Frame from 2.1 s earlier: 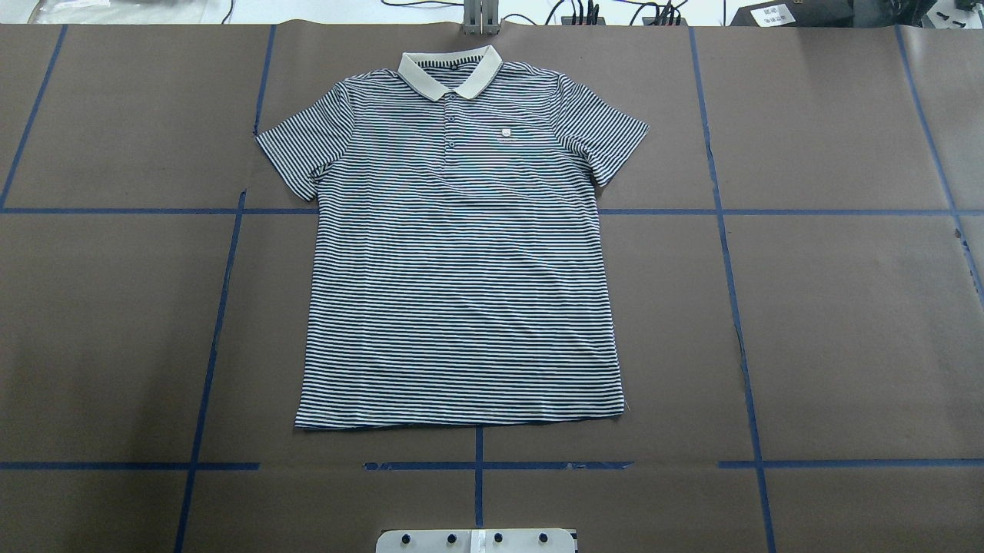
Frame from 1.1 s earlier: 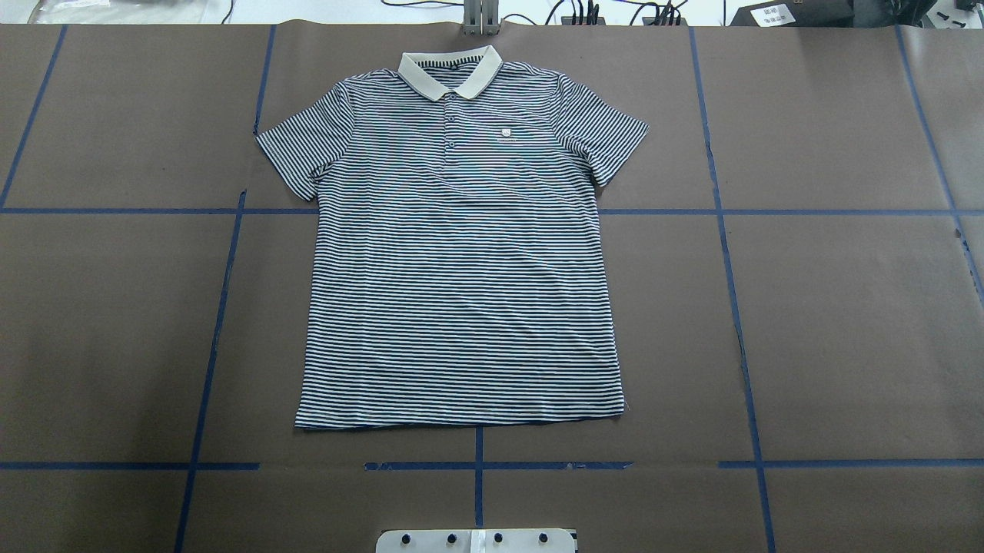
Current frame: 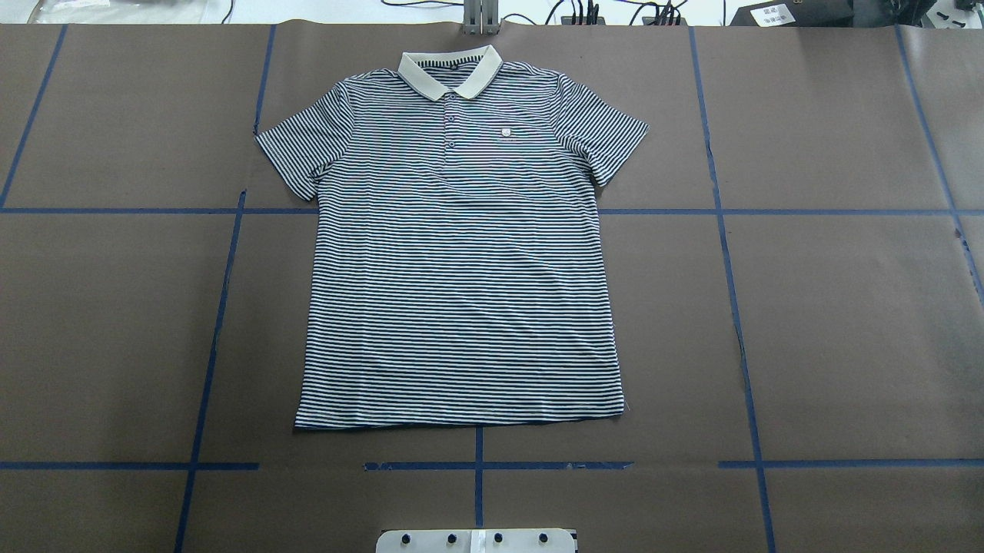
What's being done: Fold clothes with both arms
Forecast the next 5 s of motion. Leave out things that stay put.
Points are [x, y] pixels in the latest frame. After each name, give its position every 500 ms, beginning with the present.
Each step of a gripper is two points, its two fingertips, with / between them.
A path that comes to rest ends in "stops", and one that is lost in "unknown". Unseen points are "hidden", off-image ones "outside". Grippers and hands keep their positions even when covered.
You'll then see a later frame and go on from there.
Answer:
robot's left gripper: outside outside/[7, 61] outside/[21, 67] stops
robot's right gripper: outside [942, 127]/outside [755, 99]/[806, 94] [667, 109]/[709, 110] [624, 121]/[654, 123] [631, 128]/[657, 129] [631, 128]/[652, 128] [629, 127]/[648, 128] [639, 128]/[639, 128] [622, 114]/[622, 114] [550, 97]/[550, 97]

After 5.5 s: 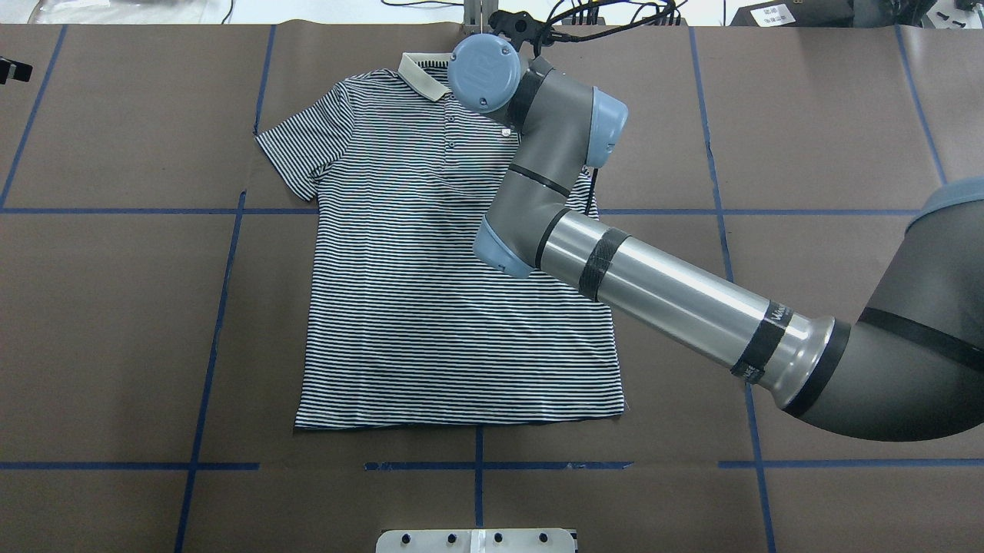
robot's left gripper: outside/[27, 72] outside/[29, 72] [16, 49]/[65, 82] [132, 94]/[175, 116] [224, 122]/[268, 125] [252, 133]/[282, 134] [248, 127]/[276, 129] [247, 128]/[273, 130] [250, 132]/[274, 134] [253, 136]/[275, 138] [269, 134]/[270, 134]
robot's right gripper: [515, 110]/[515, 110] [501, 117]/[509, 118] [503, 83]/[549, 86] [590, 63]/[646, 60] [651, 69]/[707, 65] [658, 74]/[713, 69] stops

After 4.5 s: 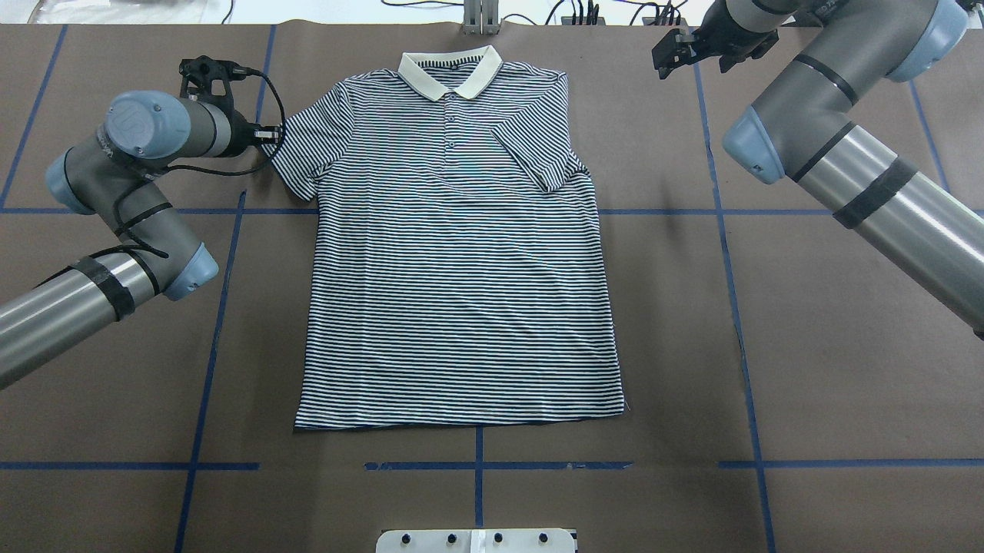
robot's left gripper: [254, 136]/[275, 138] [270, 133]/[271, 133] [311, 108]/[312, 108] [383, 115]/[384, 115] [398, 117]/[411, 117] [374, 136]/[426, 137] [331, 196]/[388, 200] [286, 296]/[342, 306] [260, 362]/[314, 369] [283, 397]/[314, 398] [290, 410]/[315, 412]
robot's right gripper: [660, 78]/[715, 72] [659, 78]/[714, 72] [658, 79]/[713, 74] [654, 84]/[709, 78] [650, 87]/[704, 80] [616, 122]/[672, 123] [593, 235]/[652, 245] [579, 327]/[641, 340] [582, 348]/[644, 360] stops

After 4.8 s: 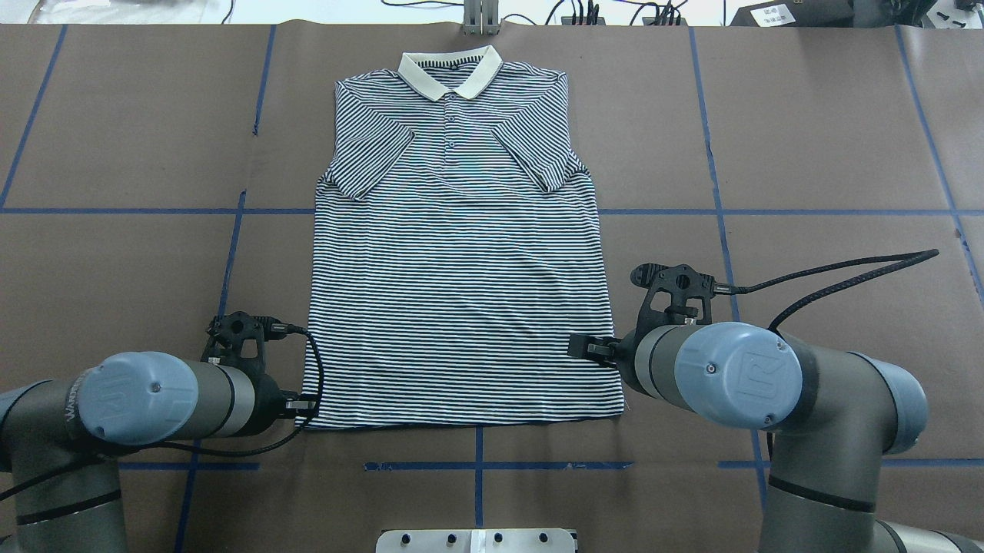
striped polo shirt: [460, 253] [460, 253] [460, 253] [460, 253] [460, 253] [460, 253] [460, 253] [460, 253] [460, 253] [461, 258] [469, 282]
robot's left gripper: [289, 406]/[314, 408] [291, 414]/[316, 415] [293, 417]/[315, 419] [309, 417]/[310, 417] [312, 417]/[313, 417] [325, 416]/[326, 416] [332, 416]/[333, 416] [333, 415]/[334, 415] [332, 415]/[333, 415] [333, 414]/[334, 414] [320, 429]/[322, 429]
robot's right gripper: [582, 349]/[644, 361] [582, 349]/[644, 361] [583, 348]/[644, 360] [583, 348]/[644, 360] [582, 365]/[639, 377] [600, 395]/[640, 402] [604, 407]/[636, 412] [605, 408]/[632, 413] [610, 408]/[623, 410] [616, 402]/[616, 402] [638, 399]/[638, 399]

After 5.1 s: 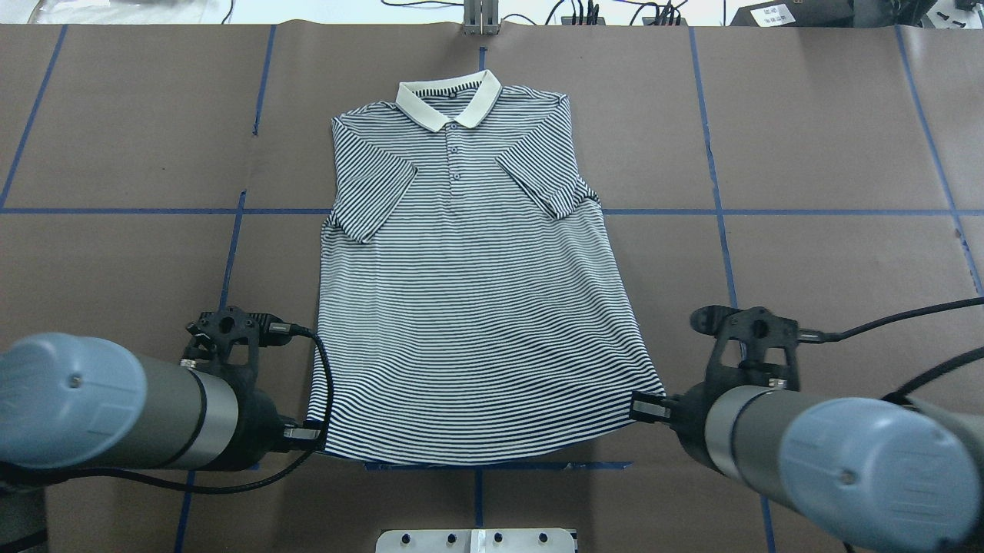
striped polo shirt: [470, 286] [483, 317] [478, 268] [478, 257] [477, 249] stops
robot's left gripper: [313, 435]/[315, 435] [292, 421]/[294, 421] [305, 306]/[306, 307] [303, 235]/[304, 235] [315, 193]/[316, 193] [315, 176]/[316, 176] [318, 174]/[323, 175] [292, 165]/[344, 176] [276, 227]/[329, 235] [323, 305]/[347, 304] [326, 321]/[350, 320]
robot's right gripper: [652, 404]/[652, 404] [708, 426]/[708, 426] [660, 310]/[661, 310] [636, 201]/[637, 201] [615, 162]/[616, 162] [611, 156]/[612, 156] [607, 160]/[611, 160] [610, 145]/[651, 146] [657, 143]/[710, 138] stops

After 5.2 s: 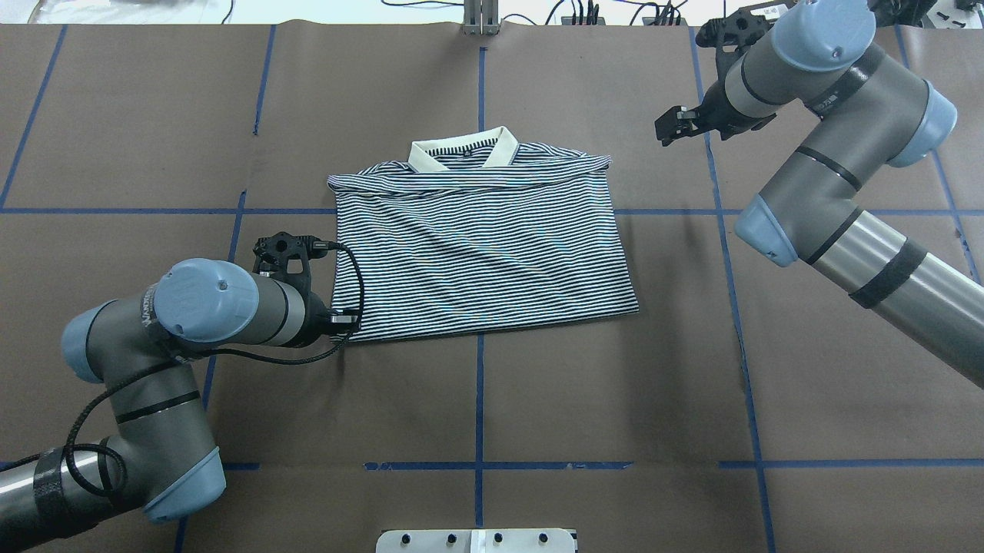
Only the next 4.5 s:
striped polo shirt: [478, 243] [476, 241] [471, 237] [436, 228] [422, 218] [391, 186] stops
robot's left gripper: [330, 327]/[351, 326] [342, 329]/[342, 329] [319, 300]/[320, 300] [266, 205]/[267, 205] [268, 123]/[269, 123] [246, 95]/[258, 98] [217, 75]/[267, 95] stops
robot's right gripper: [662, 144]/[715, 139] [662, 144]/[715, 139] [662, 145]/[715, 140] [662, 146]/[715, 141] [663, 147]/[716, 142] [657, 148]/[711, 146] [575, 140]/[619, 149] [504, 138]/[535, 153] [486, 148]/[511, 162] [488, 154]/[507, 165]

